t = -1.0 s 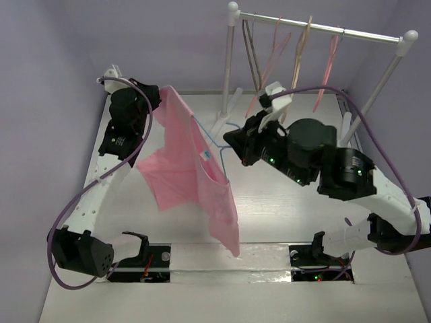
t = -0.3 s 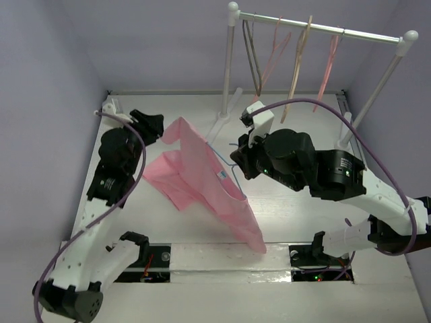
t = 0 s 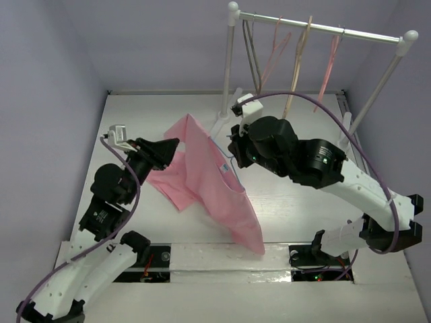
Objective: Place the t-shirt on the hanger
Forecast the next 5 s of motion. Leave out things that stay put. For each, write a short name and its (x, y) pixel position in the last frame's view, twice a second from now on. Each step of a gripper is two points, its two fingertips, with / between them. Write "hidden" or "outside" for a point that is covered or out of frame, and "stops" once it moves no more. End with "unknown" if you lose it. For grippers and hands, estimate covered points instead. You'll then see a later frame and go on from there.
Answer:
pink t-shirt: (205, 181) (206, 184) (207, 187) (208, 187) (211, 186) (221, 191) (238, 200) (248, 203) (263, 187) (285, 162) (308, 137)
blue hanger: (227, 162) (225, 162) (224, 162) (226, 162) (228, 161) (238, 164) (265, 177) (290, 185) (309, 167) (327, 136) (346, 106)
robot's left gripper: (175, 139)/(179, 138) (219, 159)/(226, 161) (228, 156)/(229, 156) (229, 156)/(230, 156) (232, 157)/(233, 157) (237, 159)/(238, 159) (226, 151)/(235, 157) (212, 149)/(227, 157) (207, 155)/(224, 163) (204, 156)/(223, 165) (196, 155)/(217, 162)
robot's right gripper: (229, 145)/(229, 145) (222, 141)/(222, 141) (220, 141)/(220, 141) (229, 156)/(240, 150) (234, 176)/(243, 170) (238, 178)/(238, 178) (270, 187)/(270, 187) (293, 194)/(293, 194) (304, 182)/(304, 182) (326, 149)/(326, 149) (343, 112)/(343, 112)

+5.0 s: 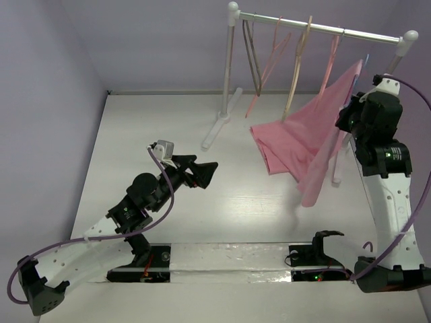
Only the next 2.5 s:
pink t-shirt: (309, 135) (319, 123) (323, 118) (323, 118) (322, 120) (321, 121)
blue hanger: (347, 104) (361, 90) (366, 84) (366, 84) (363, 86) (362, 88)
robot's right gripper: (344, 111)/(344, 111) (355, 93)/(355, 93) (359, 87)/(359, 87) (355, 87)/(355, 87) (352, 83)/(375, 95) (328, 131)/(348, 128)

